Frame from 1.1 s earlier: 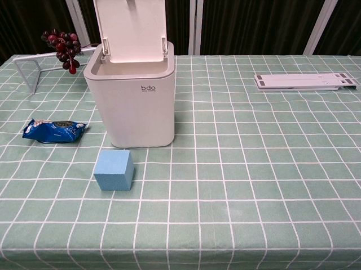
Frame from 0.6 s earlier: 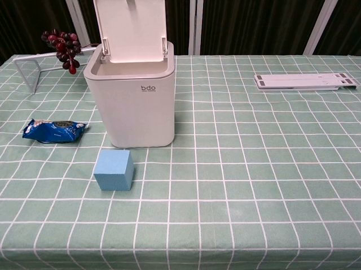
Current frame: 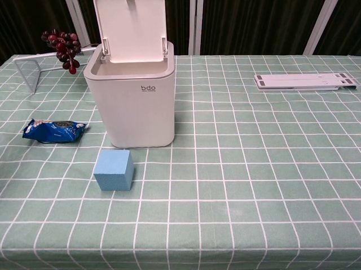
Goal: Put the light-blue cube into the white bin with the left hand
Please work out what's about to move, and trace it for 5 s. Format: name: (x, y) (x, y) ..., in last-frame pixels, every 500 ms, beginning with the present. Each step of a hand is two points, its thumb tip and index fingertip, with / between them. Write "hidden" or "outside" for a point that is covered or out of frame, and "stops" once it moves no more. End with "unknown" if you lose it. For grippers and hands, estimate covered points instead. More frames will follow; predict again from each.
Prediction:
light-blue cube: (114, 170) (114, 170) (114, 170) (113, 171) (95, 170) (37, 150) hidden (62, 17) (132, 28) (140, 61) hidden
five-fingered robot hand: outside (44, 202)/(96, 136) (90, 203)/(139, 144) (100, 195)/(138, 150) (93, 186)/(116, 156) (38, 165)/(56, 136) outside (59, 23)/(76, 4) (134, 38)/(148, 10) (135, 50)/(153, 7) (116, 50)/(137, 0)

